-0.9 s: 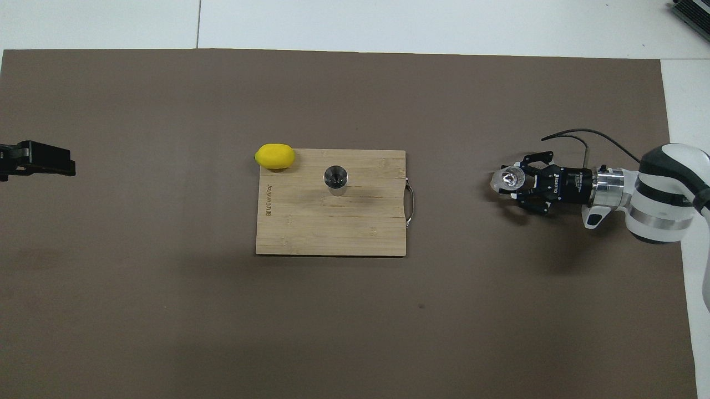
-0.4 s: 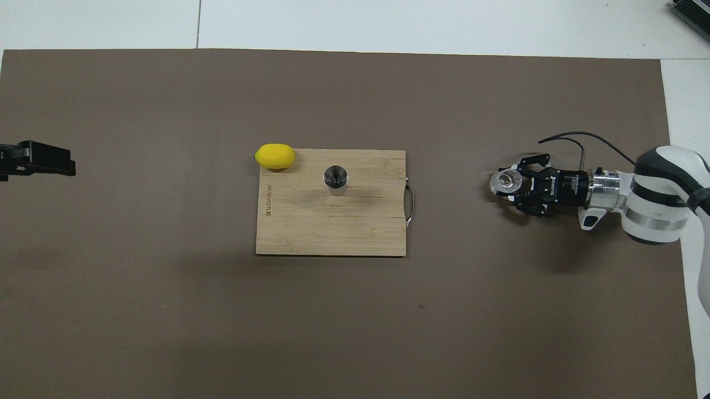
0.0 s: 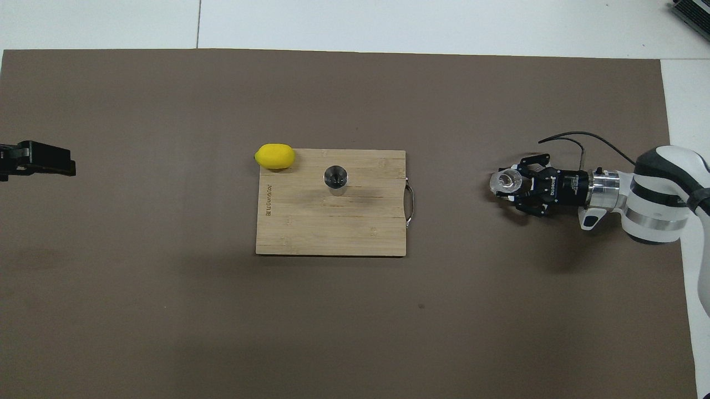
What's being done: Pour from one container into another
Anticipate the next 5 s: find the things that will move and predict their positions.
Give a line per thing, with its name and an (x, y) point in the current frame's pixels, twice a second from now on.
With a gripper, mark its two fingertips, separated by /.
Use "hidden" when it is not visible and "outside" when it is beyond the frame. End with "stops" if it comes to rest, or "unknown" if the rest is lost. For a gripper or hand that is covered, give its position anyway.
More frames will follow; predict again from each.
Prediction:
robot's left gripper: (69, 164)/(5, 170) (69, 164)/(6, 170) (71, 164)/(7, 170) (72, 163)/(9, 170) (72, 163)/(9, 170) (72, 163)/(9, 170) (72, 163)/(9, 170) (72, 163)/(8, 170) (71, 163)/(8, 170) (73, 172)/(10, 179) (69, 178)/(6, 186)
robot's right gripper: (495, 191)/(497, 171) (496, 191)/(498, 171) (497, 195)/(500, 166) (503, 191)/(507, 155) (526, 194)/(525, 153) (567, 209)/(552, 167) (590, 194)/(556, 163) (613, 188)/(564, 170) (654, 188)/(599, 169) (657, 193)/(601, 178) (663, 199)/(606, 187)

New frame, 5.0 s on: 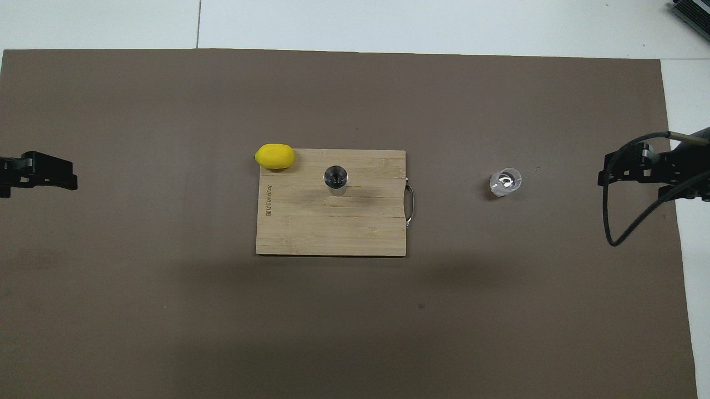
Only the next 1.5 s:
robot's right gripper: (662, 198)/(605, 185) (697, 200)/(633, 194) (697, 183)/(632, 177) (697, 183)/(632, 177)

